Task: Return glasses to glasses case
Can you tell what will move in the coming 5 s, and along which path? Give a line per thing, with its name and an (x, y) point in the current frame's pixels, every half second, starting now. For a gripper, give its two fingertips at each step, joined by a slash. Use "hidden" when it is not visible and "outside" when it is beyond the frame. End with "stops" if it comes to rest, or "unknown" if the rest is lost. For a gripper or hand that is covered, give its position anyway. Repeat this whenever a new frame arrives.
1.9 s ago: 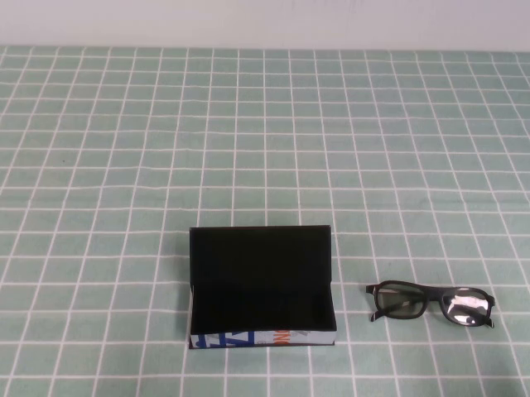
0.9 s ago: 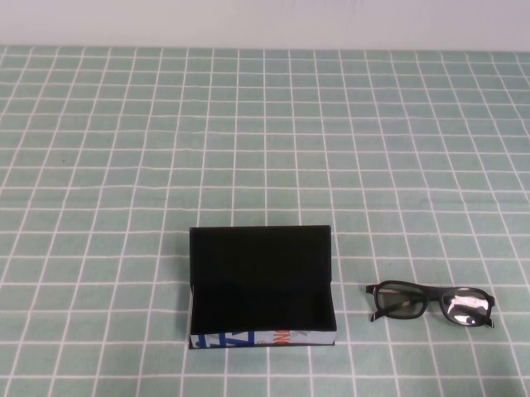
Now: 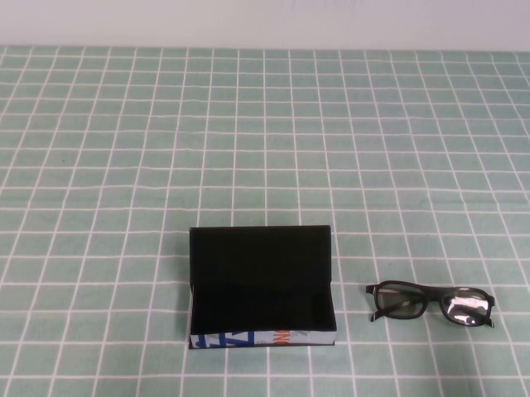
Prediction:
black-framed glasses: (431, 304) (431, 304) (431, 304) (431, 304) (431, 304) (431, 304) (431, 304) (431, 304) (433, 304) (437, 304) (419, 282)
robot's right gripper: outside outside outside outside (524, 152)/(525, 152) (446, 292)/(446, 291) (430, 298)/(430, 298) (433, 300)/(438, 262) (427, 309)/(430, 289) (430, 305)/(430, 301) (411, 293)/(411, 290)

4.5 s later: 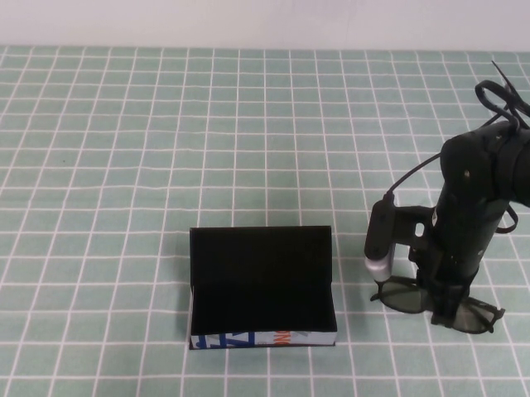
black-framed glasses: (437, 304) (419, 282) (401, 259) (367, 265) (311, 301) (280, 284) (282, 315) (278, 296) (280, 309) (265, 317) (265, 319)
robot's right gripper: (430, 305)/(430, 301) (411, 293)/(411, 290) (391, 265)/(391, 262) (370, 250)/(371, 247) (305, 301)/(307, 298) (272, 284)/(273, 281) (273, 313)/(274, 310) (271, 288)/(271, 285) (272, 300)/(273, 297) (260, 299)/(263, 282) (251, 281)/(252, 277)

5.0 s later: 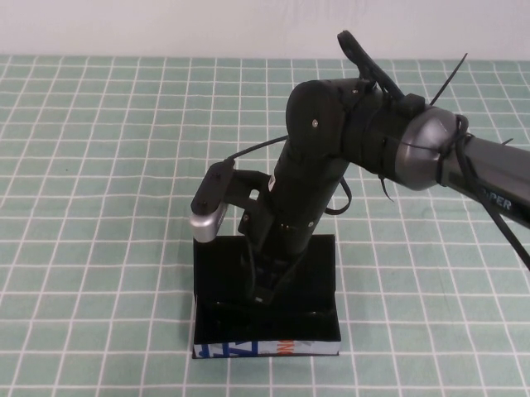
black-framed glasses: (265, 319) (264, 317) (264, 314) (263, 311) (263, 313) (263, 315) (263, 311) stops
robot's left gripper: outside outside outside outside outside outside outside (79, 251)/(79, 251) outside outside (41, 297)/(41, 297)
robot's right gripper: (251, 281)/(252, 277) (302, 294)/(302, 294) (297, 305)/(297, 304) (311, 312)/(311, 312) (313, 320)/(313, 320) (270, 228)/(270, 228) (327, 62)/(327, 62) (380, 102)/(380, 102) (381, 107)/(382, 107) (383, 114)/(383, 114) (355, 128)/(355, 128)

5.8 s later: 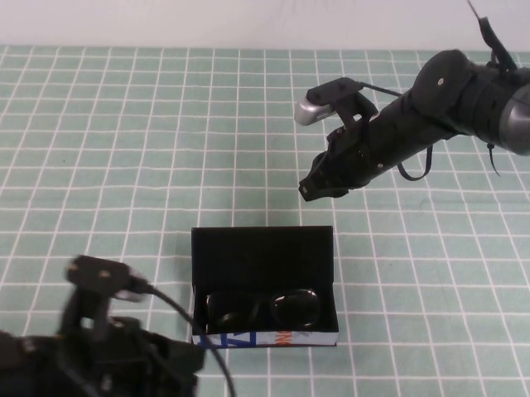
black glasses case: (263, 287) (263, 287) (264, 280) (264, 281) (259, 303) stops
robot's left gripper: (199, 356)/(199, 356) (248, 349)/(248, 349) (237, 329)/(237, 329) (239, 327)/(239, 327) (242, 329)/(242, 329) (243, 330)/(243, 330) (269, 326)/(269, 326) (183, 108)/(183, 108) (43, 145)/(43, 145) outside outside
robot's right gripper: (306, 193)/(306, 193) (303, 206)/(303, 206) (290, 211)/(290, 211) (286, 221)/(286, 221) (256, 269)/(256, 269) (251, 293)/(251, 293) (253, 242)/(253, 242) outside outside outside outside

